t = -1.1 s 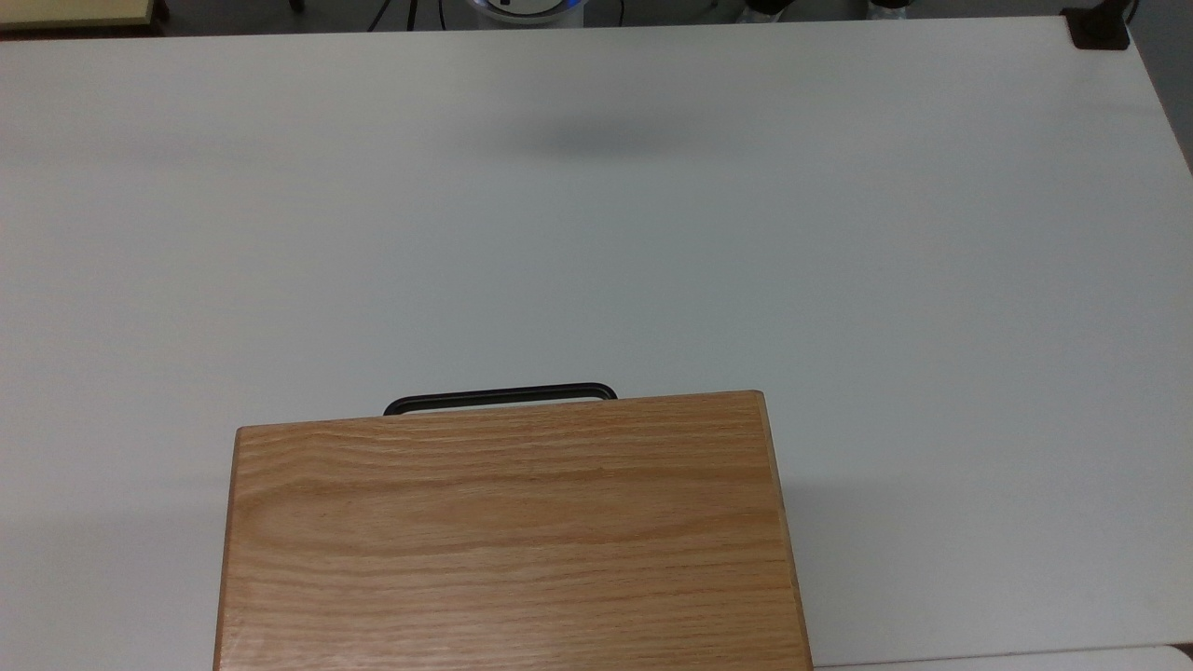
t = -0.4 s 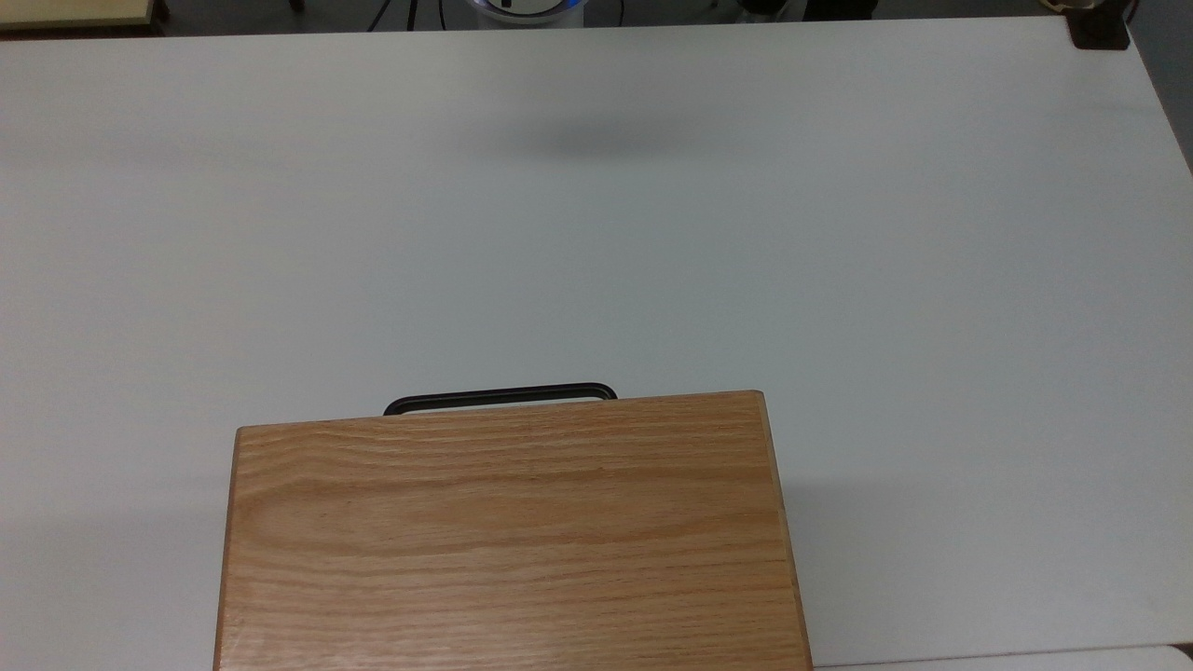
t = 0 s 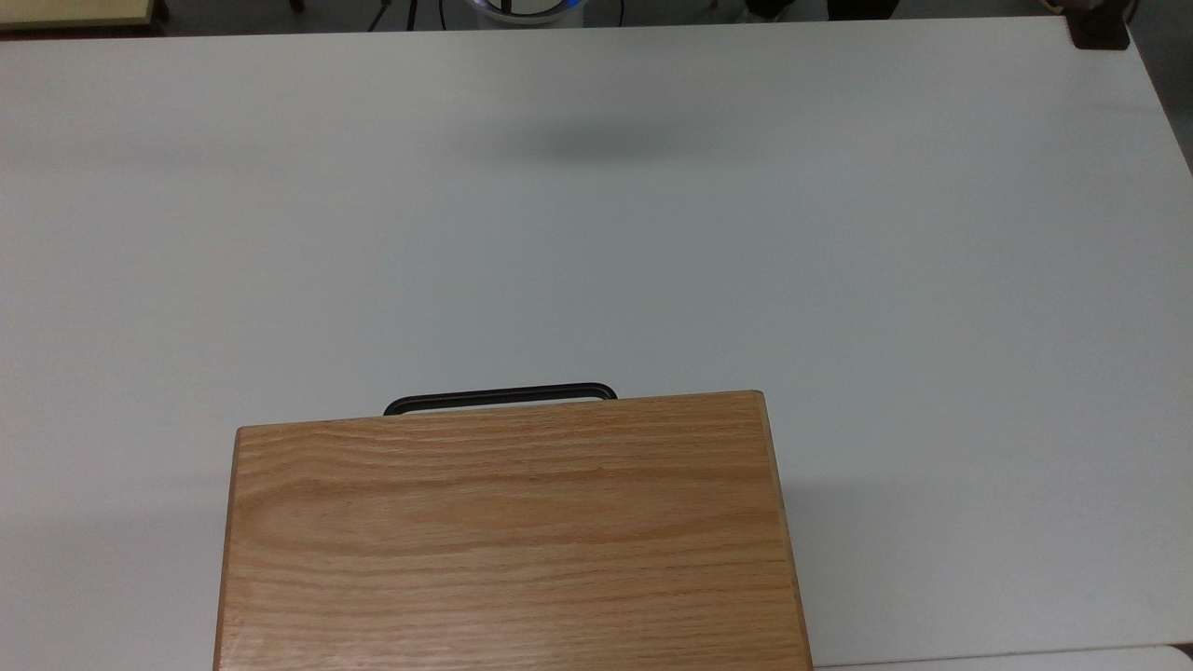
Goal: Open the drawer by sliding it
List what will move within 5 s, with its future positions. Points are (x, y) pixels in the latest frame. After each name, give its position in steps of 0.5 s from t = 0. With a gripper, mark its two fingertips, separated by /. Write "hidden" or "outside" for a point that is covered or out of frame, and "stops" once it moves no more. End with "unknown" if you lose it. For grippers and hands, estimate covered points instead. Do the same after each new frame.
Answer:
wooden drawer with black handle: (515, 617) (515, 617) (515, 617) (515, 617) (515, 617) (515, 617) (512, 563) (504, 422) (498, 311) (496, 279) (497, 278)
gripper: outside/(506, 7) (419, 46)/(505, 79) (441, 227)/(456, 269) (439, 340)/(443, 358) (460, 373)/(466, 392) (485, 399)/(489, 410) (486, 391)/(490, 401) (479, 221)/(486, 232) (466, 120)/(476, 131) (444, 74)/(477, 101) outside/(472, 5)

